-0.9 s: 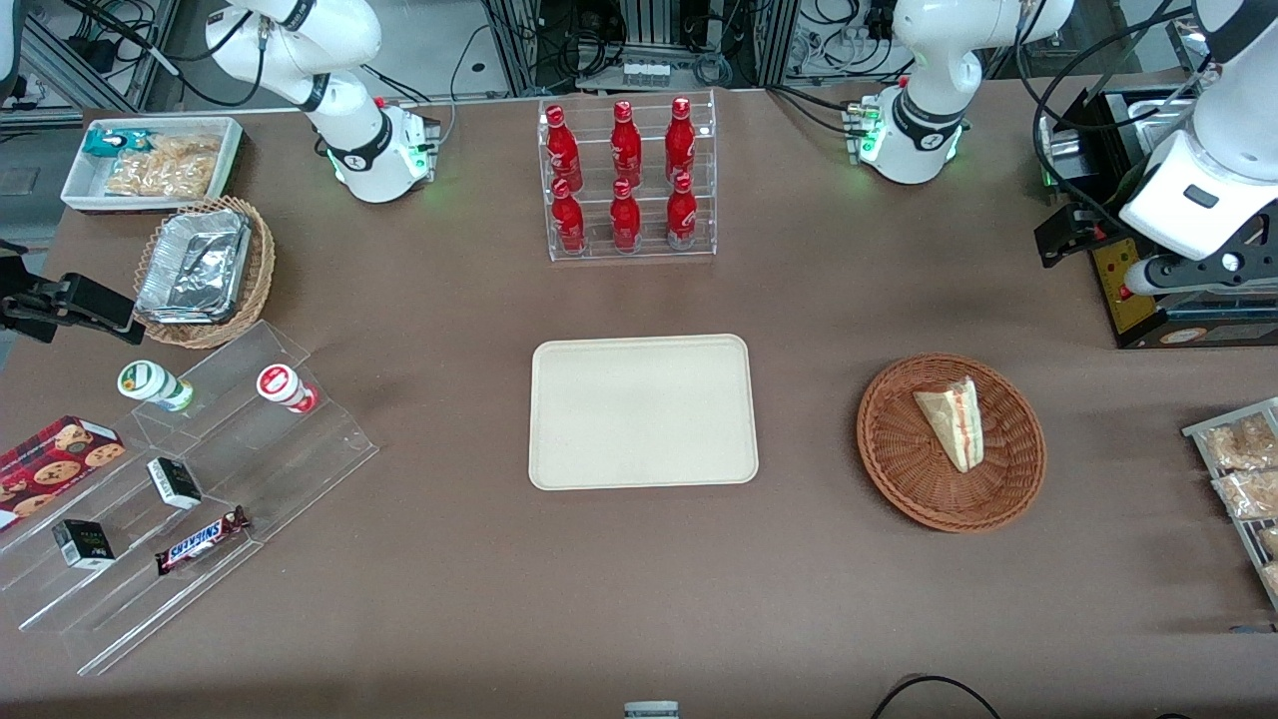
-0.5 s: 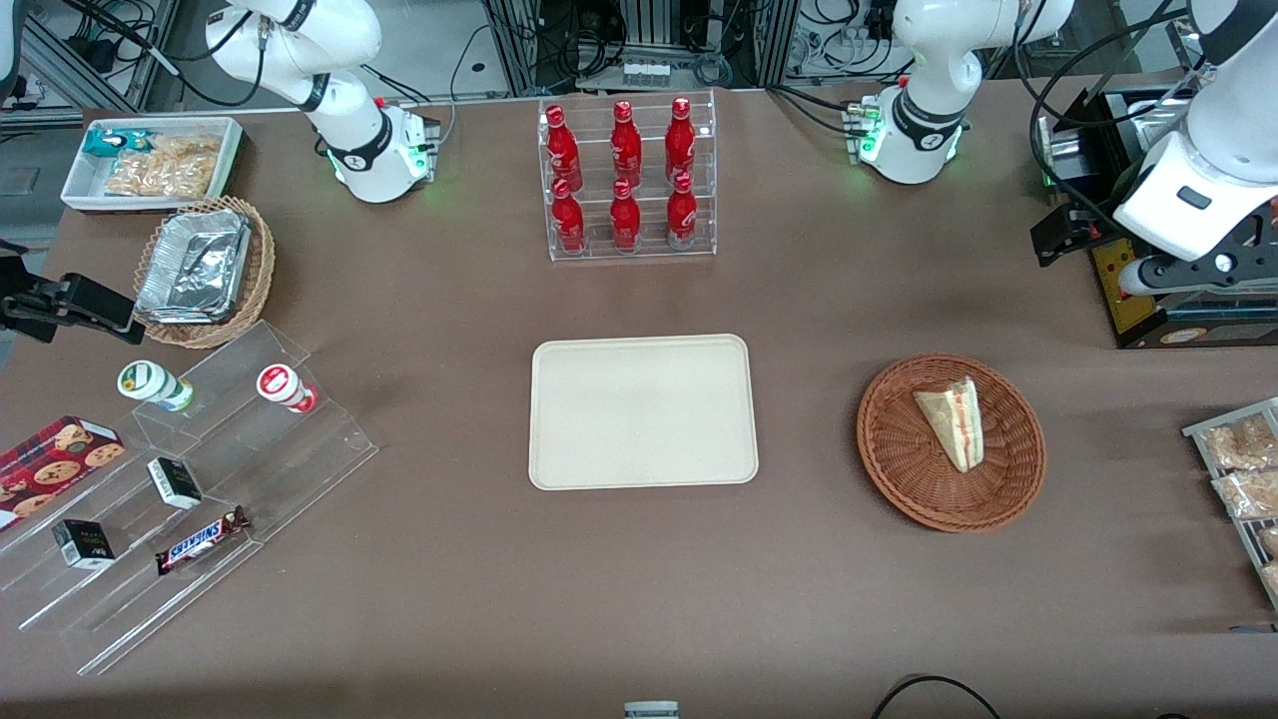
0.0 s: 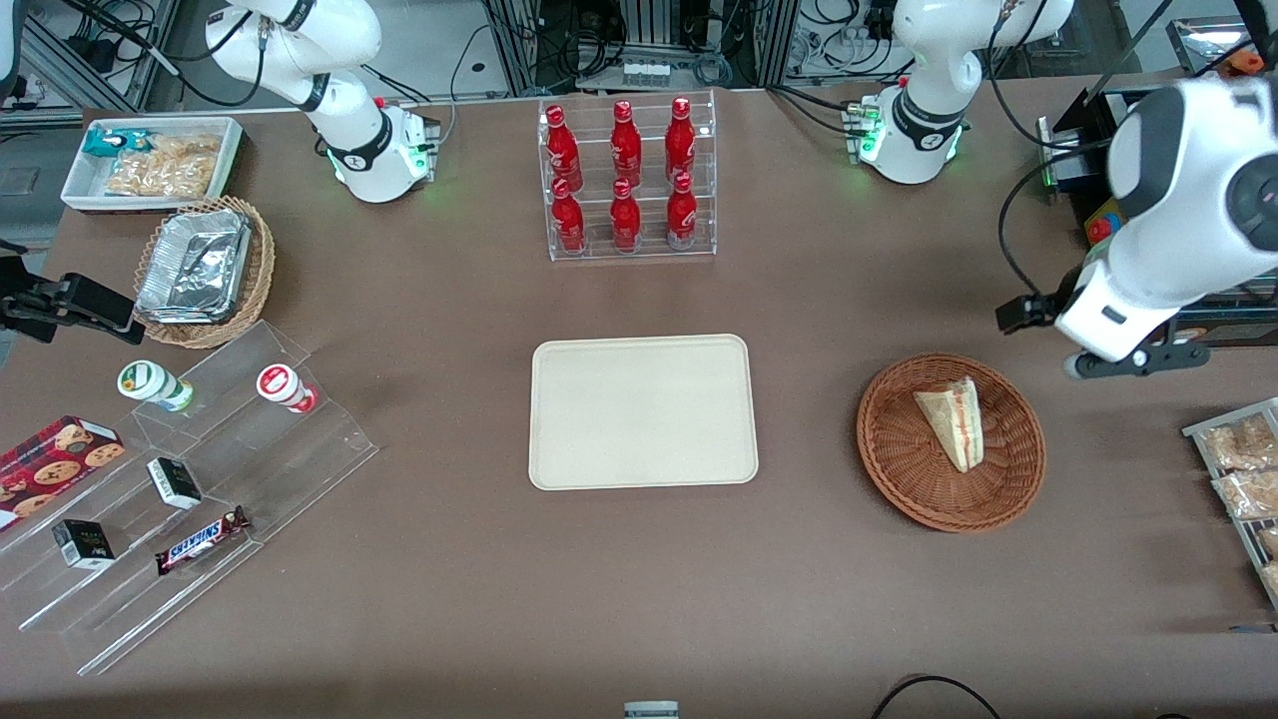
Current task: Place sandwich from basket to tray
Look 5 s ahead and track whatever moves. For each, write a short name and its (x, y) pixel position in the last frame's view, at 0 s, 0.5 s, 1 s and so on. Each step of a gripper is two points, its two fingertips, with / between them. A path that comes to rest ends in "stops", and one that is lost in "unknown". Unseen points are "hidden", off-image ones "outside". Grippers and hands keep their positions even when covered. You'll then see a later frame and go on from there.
triangular sandwich: (952, 421) (952, 421) (952, 422) (953, 425) (955, 435) (877, 432) (734, 414) (663, 407) stops
gripper: (1008, 329)/(1079, 320) (964, 380)/(1021, 366) (947, 413)/(994, 387) (938, 411)/(977, 388) (955, 413)/(968, 405) (891, 408)/(900, 406) (726, 371)/(735, 370) (661, 372)/(671, 371) (651, 393)/(693, 386) (775, 392)/(844, 376) (964, 351)/(1040, 334)

